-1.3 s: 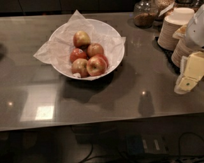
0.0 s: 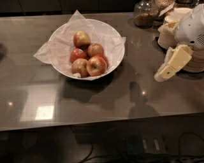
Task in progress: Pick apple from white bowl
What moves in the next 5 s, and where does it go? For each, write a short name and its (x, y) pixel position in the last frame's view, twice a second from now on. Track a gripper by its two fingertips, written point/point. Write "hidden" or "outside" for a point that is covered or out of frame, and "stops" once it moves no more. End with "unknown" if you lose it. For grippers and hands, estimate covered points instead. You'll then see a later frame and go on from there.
robot gripper: (159, 29)/(157, 79) (156, 29)/(155, 78) (145, 30)/(144, 77) (129, 32)/(129, 76) (115, 36)/(117, 73) (107, 44)/(108, 67) (102, 48)/(103, 66) (98, 49)/(100, 68) (95, 51)/(97, 70) (94, 52)/(96, 71) (92, 54)/(94, 72)

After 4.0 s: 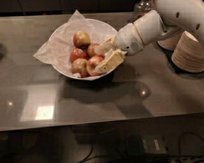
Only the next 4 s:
red-yellow apple: (97, 66) (97, 66) (97, 66) (97, 66) (97, 66) (97, 66) (96, 63) (95, 57) (95, 45)
robot gripper: (95, 51)/(97, 70) (94, 52)/(96, 71) (92, 54)/(94, 72) (91, 54)/(93, 72) (91, 55)/(92, 72) (91, 56)/(93, 71) (90, 53)/(91, 67) (88, 46)/(90, 59) (87, 34)/(90, 48)

